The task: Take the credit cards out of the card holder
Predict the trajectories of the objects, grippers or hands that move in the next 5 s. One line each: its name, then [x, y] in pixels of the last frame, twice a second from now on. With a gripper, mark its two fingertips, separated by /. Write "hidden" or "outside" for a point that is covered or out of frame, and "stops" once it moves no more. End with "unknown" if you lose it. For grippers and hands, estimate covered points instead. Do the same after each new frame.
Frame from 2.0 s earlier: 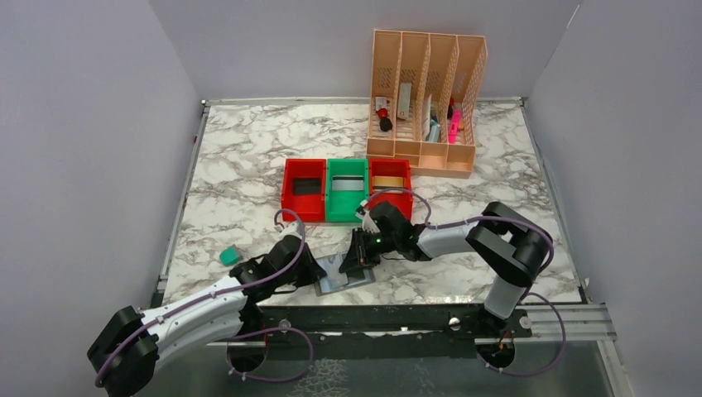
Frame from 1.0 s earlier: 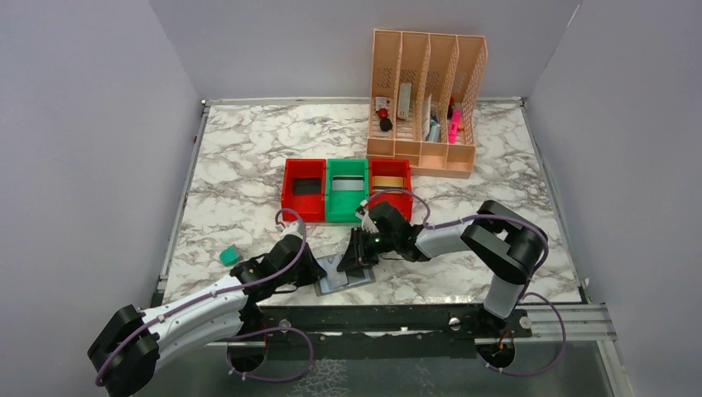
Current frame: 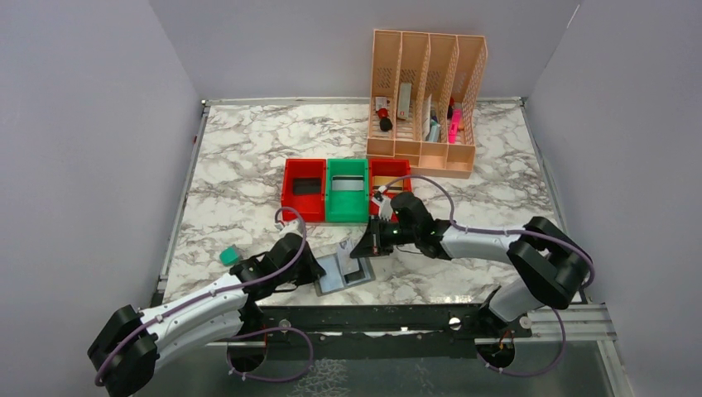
silver credit card: [347, 257] [353, 238] [360, 219] hidden hidden hidden hidden hidden hidden hidden hidden
robot's left gripper: [324, 272]/[324, 271] [316, 256]/[332, 254] [299, 250]/[326, 247] [295, 252]/[324, 246] stops
robot's right gripper: [351, 255]/[351, 255] [356, 244]/[356, 244] [366, 206]/[366, 206] [351, 178]/[351, 178] [352, 186]/[352, 186] [349, 181]/[349, 181] [354, 187]/[354, 187] [356, 183]/[356, 183] [354, 182]/[355, 182] [352, 186]/[354, 181] [350, 187]/[353, 179]

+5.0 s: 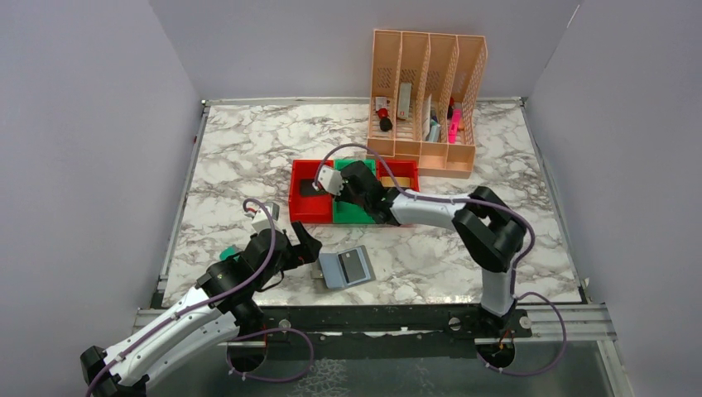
robot's left gripper: [292, 250]/[319, 244] [309, 246]/[332, 243] [337, 251]/[353, 250] [337, 267]/[347, 265] [339, 267]/[348, 265] [339, 268]/[347, 266] [339, 268]/[347, 266] [340, 267]/[347, 266] [341, 267]/[343, 267] stops
robot's right gripper: [349, 187]/[353, 178] [354, 208]/[374, 193] [370, 249]/[385, 246] [361, 260]/[367, 260] [354, 262]/[357, 262] stops

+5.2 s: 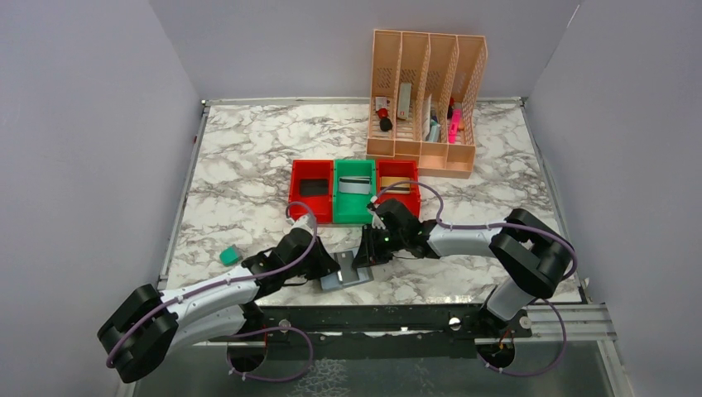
black credit card: [347, 268] [346, 268] [345, 268] [344, 269] [342, 269] [340, 268] [340, 268] [337, 261] [333, 249] [330, 242] hidden
robot's left gripper: [339, 267]/[340, 267] [336, 268]/[337, 268] [333, 269]/[333, 269] [334, 268]/[334, 268] [333, 268]/[337, 267] [338, 268]/[339, 268] [337, 269]/[339, 268] [337, 266]/[337, 266] [331, 259]/[331, 259] [325, 230]/[325, 230] [311, 204]/[311, 204]
robot's right gripper: [354, 264]/[357, 264] [354, 264]/[356, 264] [353, 263]/[357, 263] [345, 263]/[350, 262] [345, 267]/[349, 266] [345, 267]/[349, 267] [345, 267]/[349, 267] [345, 266]/[349, 266] [345, 265]/[350, 265] [352, 251]/[358, 250] [369, 238]/[376, 236]

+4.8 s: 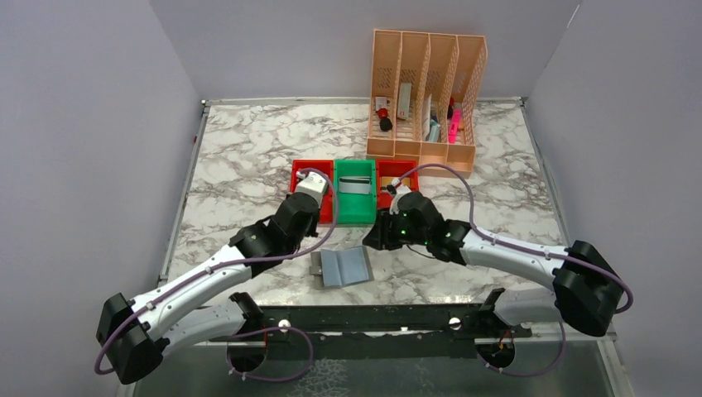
robot's left gripper: [312, 211]/[312, 211] [305, 193]/[305, 193] [311, 187]/[311, 187] [313, 187]/[313, 187] [314, 185]/[314, 185] [313, 182]/[314, 191] [312, 177]/[313, 192] [298, 137]/[317, 166] [294, 177]/[324, 183] [299, 237]/[322, 232] [306, 252]/[324, 246]
robot's right gripper: [364, 241]/[370, 240] [379, 232]/[387, 230] [389, 232]/[397, 230] [391, 233]/[399, 231] [390, 235]/[400, 233] [390, 235]/[400, 233] [391, 235]/[400, 234] [386, 238]/[395, 237] [374, 249]/[384, 247] [360, 259]/[367, 257] [355, 263]/[361, 262]

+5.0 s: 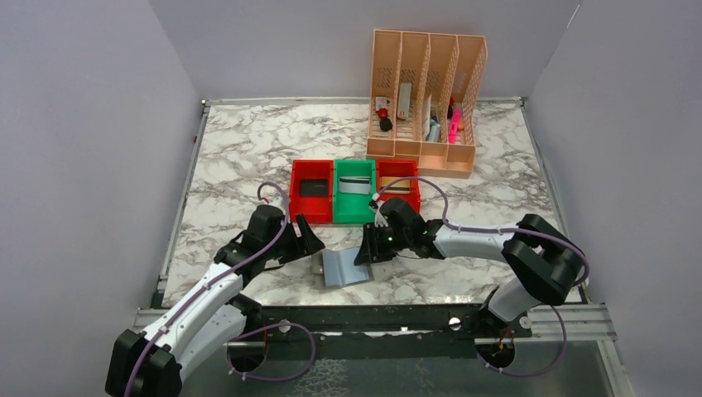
robot's left gripper: [306, 251]/[324, 245] [315, 257]/[322, 255] [319, 259]/[320, 259] stops
robot's right gripper: [355, 263]/[361, 262] [355, 262]/[361, 261] [356, 260]/[363, 259] [360, 258]/[367, 257] [357, 261]/[363, 260] [344, 260]/[350, 260] [330, 264]/[335, 263] [352, 255]/[363, 253] [357, 265]/[368, 264] stops

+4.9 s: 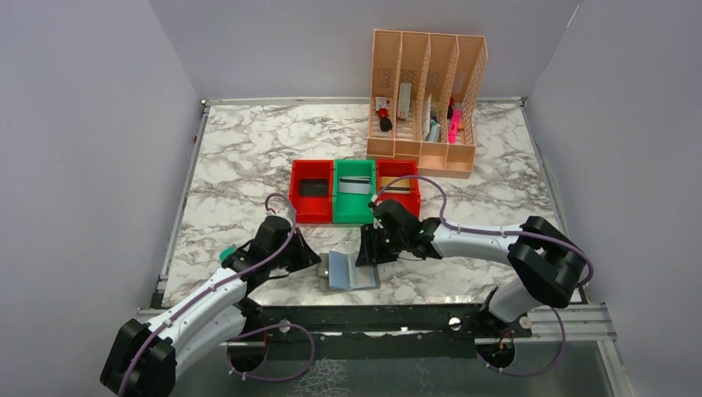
robot's right gripper: [357, 264]/[367, 262] [354, 266]/[364, 264] [341, 264]/[350, 263] [325, 267]/[333, 265] [328, 264]/[337, 260] [338, 273]/[348, 271] [347, 260]/[360, 257] [353, 266]/[366, 264] [353, 266]/[367, 264] [351, 266]/[364, 263] [348, 265]/[361, 263]

